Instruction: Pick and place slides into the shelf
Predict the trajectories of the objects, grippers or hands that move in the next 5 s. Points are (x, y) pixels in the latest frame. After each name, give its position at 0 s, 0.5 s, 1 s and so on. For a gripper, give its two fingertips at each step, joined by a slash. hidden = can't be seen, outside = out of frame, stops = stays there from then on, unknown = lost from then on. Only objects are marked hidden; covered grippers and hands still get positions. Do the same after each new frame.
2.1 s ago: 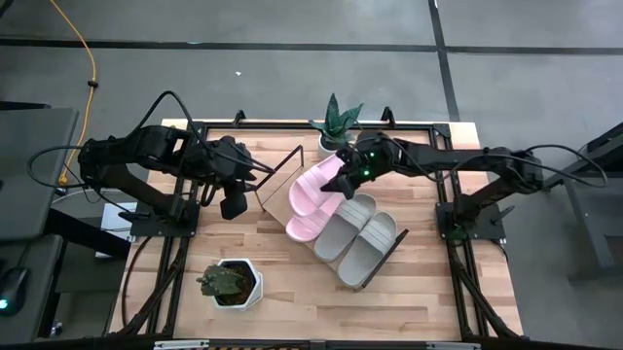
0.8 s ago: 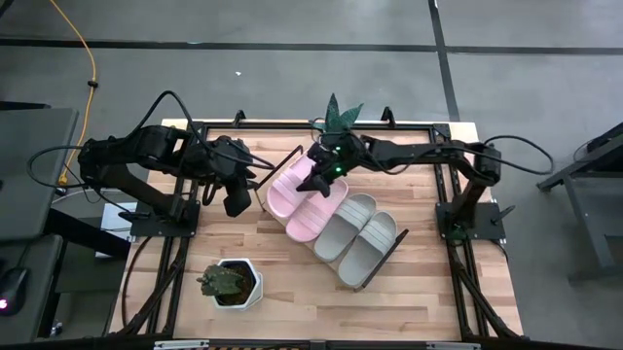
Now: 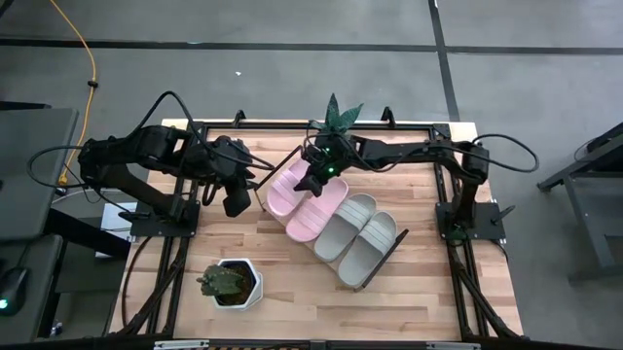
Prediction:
robot's right gripper: (295, 190)/(295, 190) (292, 192)/(292, 192) (291, 196)/(291, 196) (291, 197)/(291, 197) (291, 196)/(291, 196) (291, 198)/(292, 196) (290, 198)/(292, 195) (290, 202)/(291, 200) (288, 199)/(291, 196) (293, 188)/(296, 186) (308, 181)/(309, 177)

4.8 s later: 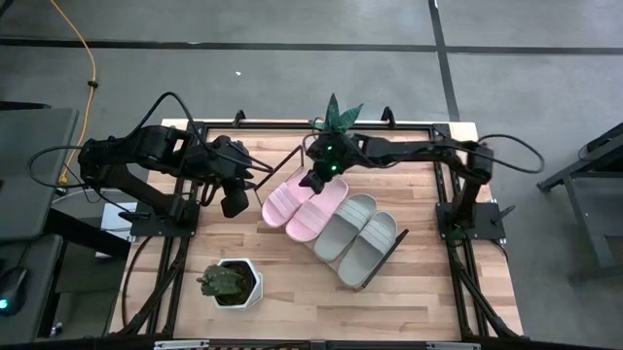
robot's left gripper: (252, 179)/(255, 186) (252, 172)/(254, 180) (231, 150)/(232, 156) (195, 127)/(194, 128) (220, 153)/(220, 153) (224, 170)/(224, 170) (236, 180)/(236, 180) (237, 184)/(237, 184) (242, 190)/(242, 190) (244, 197)/(244, 197) (245, 199)/(245, 199)
robot's right gripper: (300, 185)/(302, 183) (338, 181)/(338, 177) (381, 159)/(381, 157) (417, 157)/(417, 157) (396, 159)/(396, 159) (387, 168)/(387, 168) (380, 185)/(380, 185) (382, 188)/(382, 188) (381, 187)/(381, 187) (378, 198)/(378, 198) (380, 213)/(380, 213)

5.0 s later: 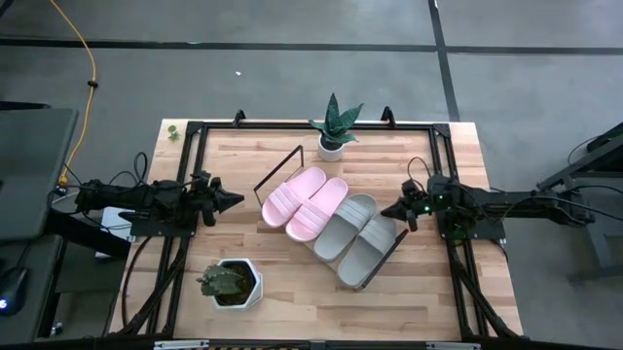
robot's right gripper: (380, 213)/(380, 213) (381, 217)/(381, 217) (381, 217)/(381, 217) (382, 219)/(382, 219) (378, 207)/(378, 207) (383, 199)/(383, 199) (386, 195)/(386, 195) stops

